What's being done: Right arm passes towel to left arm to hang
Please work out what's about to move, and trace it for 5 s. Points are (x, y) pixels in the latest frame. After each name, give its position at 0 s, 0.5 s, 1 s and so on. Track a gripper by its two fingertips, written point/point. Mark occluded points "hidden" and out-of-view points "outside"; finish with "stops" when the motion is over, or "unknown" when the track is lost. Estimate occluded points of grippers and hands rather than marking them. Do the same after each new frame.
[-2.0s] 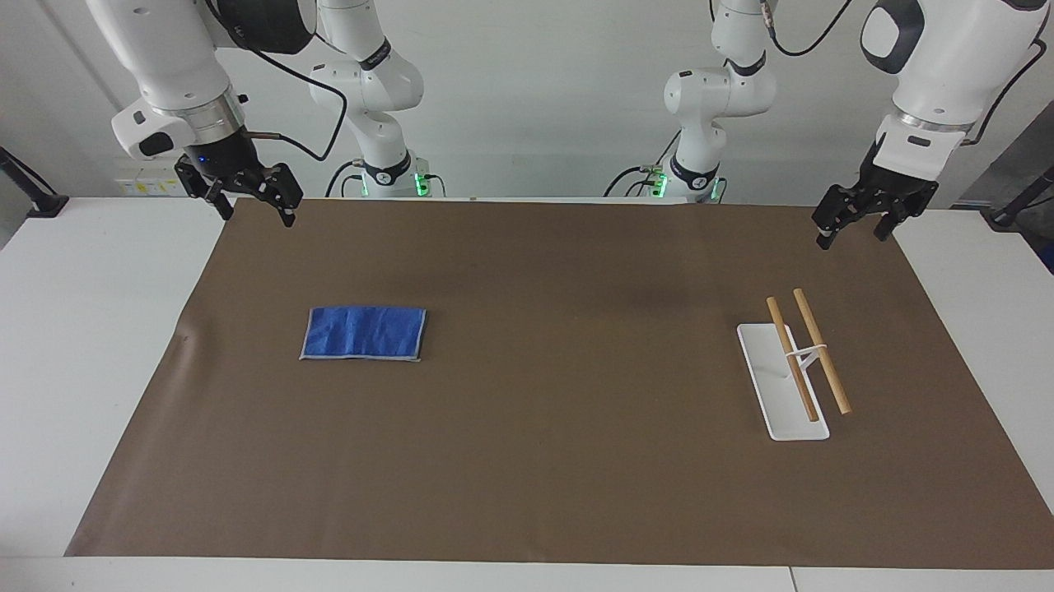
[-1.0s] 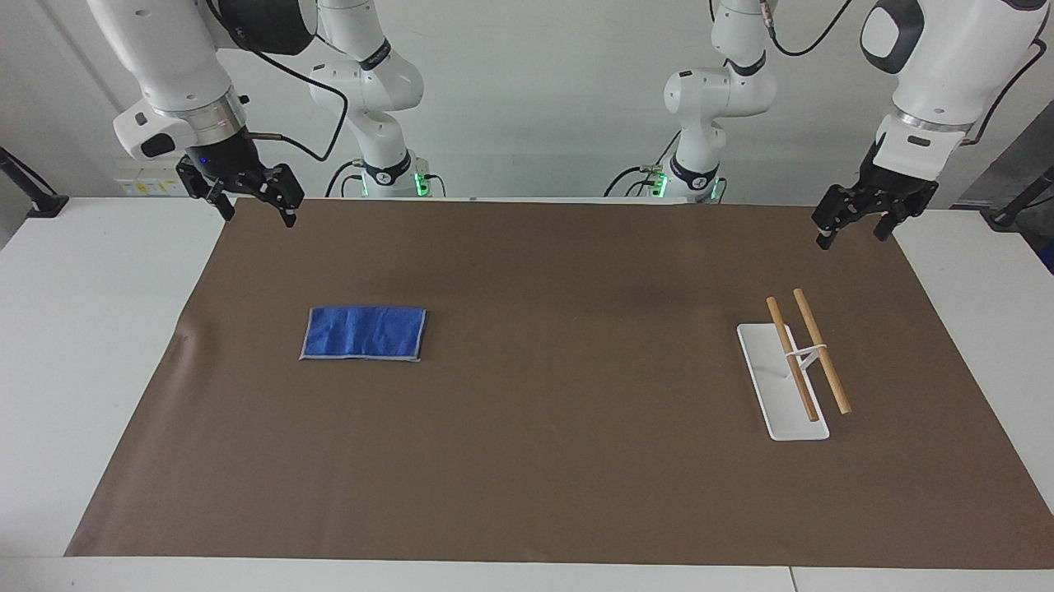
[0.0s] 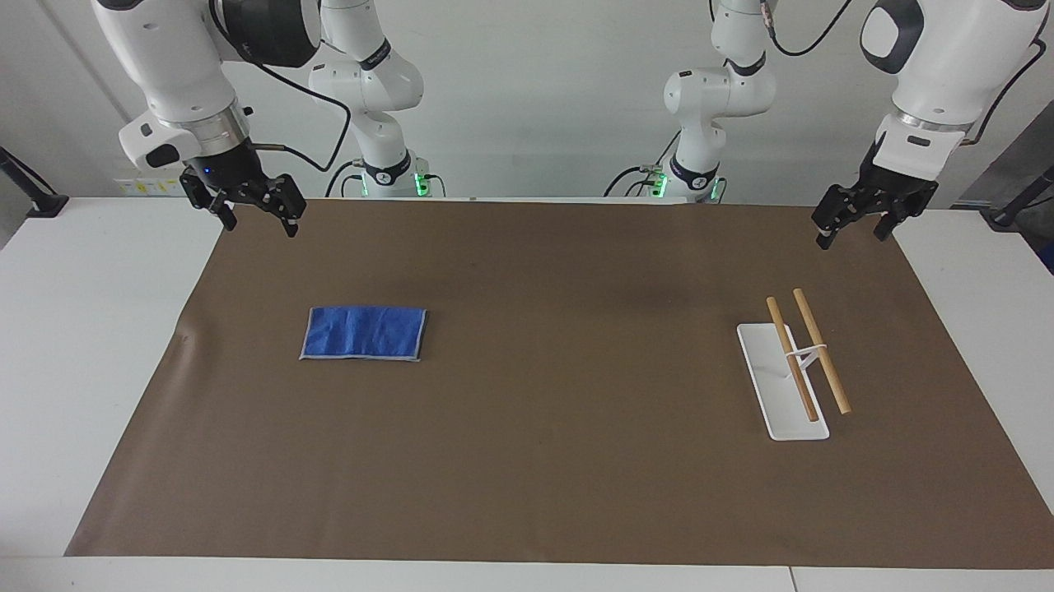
blue towel: (364, 332) (364, 332) (364, 332) (364, 332) (364, 334) (366, 339) (382, 337) (440, 330) (498, 323) (550, 318) (565, 315)
robot's left gripper: (826, 245)/(879, 237) (826, 245)/(879, 237) (826, 245)/(879, 237) (826, 245)/(879, 237) (826, 245)/(879, 237) (826, 245)/(879, 237) (826, 245)/(879, 237) (826, 245)/(879, 237) (826, 245)/(879, 237) (812, 244)/(866, 237) (718, 268)/(734, 252)
robot's right gripper: (234, 227)/(291, 233) (290, 295)/(342, 297) (324, 335)/(371, 334) (332, 342)/(375, 341) (348, 345)/(364, 345) (353, 344)/(355, 344) (368, 333)/(370, 333) (416, 326)/(417, 326) (476, 322)/(476, 322) (534, 313)/(534, 313) (542, 310)/(542, 311)

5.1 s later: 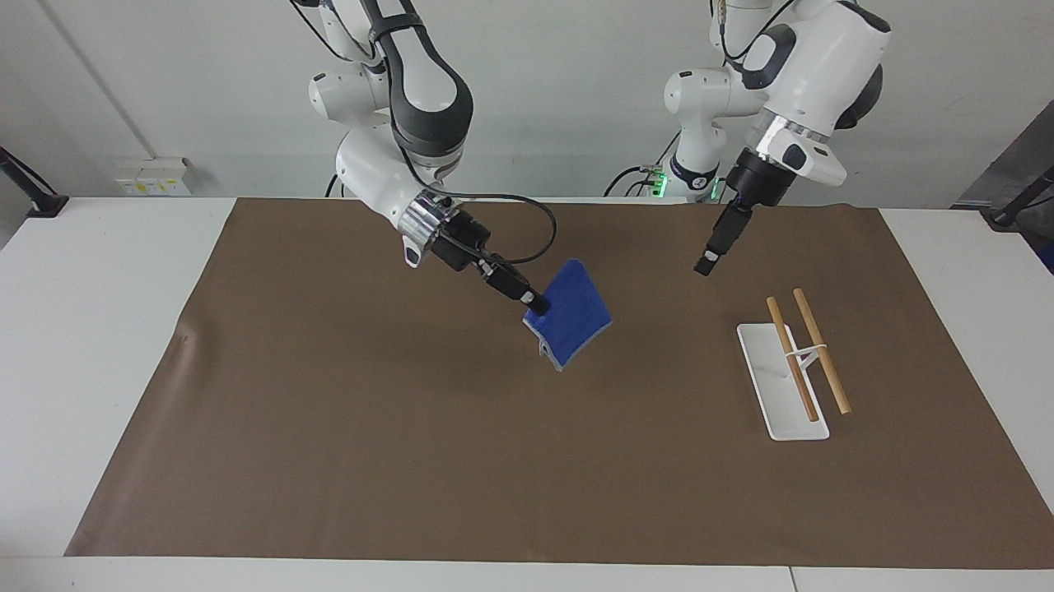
blue towel: (568, 314) (580, 308) (591, 303) (595, 304) (643, 322) (740, 357) (784, 362) (809, 362) stops
robot's left gripper: (705, 272)/(713, 255) (657, 299)/(647, 281) (626, 313)/(607, 293) (623, 317)/(612, 305) (644, 325)/(643, 324) (735, 354)/(734, 353) (820, 362)/(819, 361) (855, 359)/(854, 358) (861, 355)/(860, 354) (858, 347)/(858, 347) (853, 346)/(853, 346)
robot's right gripper: (544, 310)/(544, 310) (557, 304)/(557, 305) (570, 298)/(570, 299) (570, 298)/(570, 298) (572, 298)/(571, 298) (540, 314)/(545, 316) (466, 343)/(498, 339) (378, 348)/(425, 346) (283, 298)/(335, 303) (227, 235)/(282, 242) (223, 228)/(278, 236)

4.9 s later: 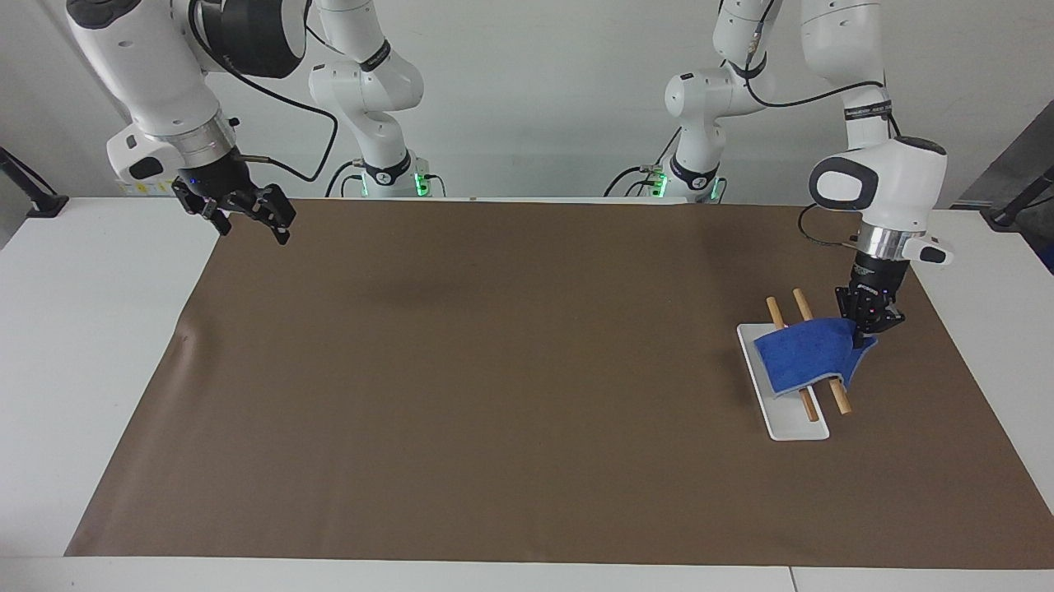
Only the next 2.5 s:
robot's left gripper: (856, 346)/(855, 346) (840, 345)/(839, 345) (831, 346)/(831, 345) (867, 357)/(849, 345) (906, 364)/(886, 338) (882, 340)/(887, 312)

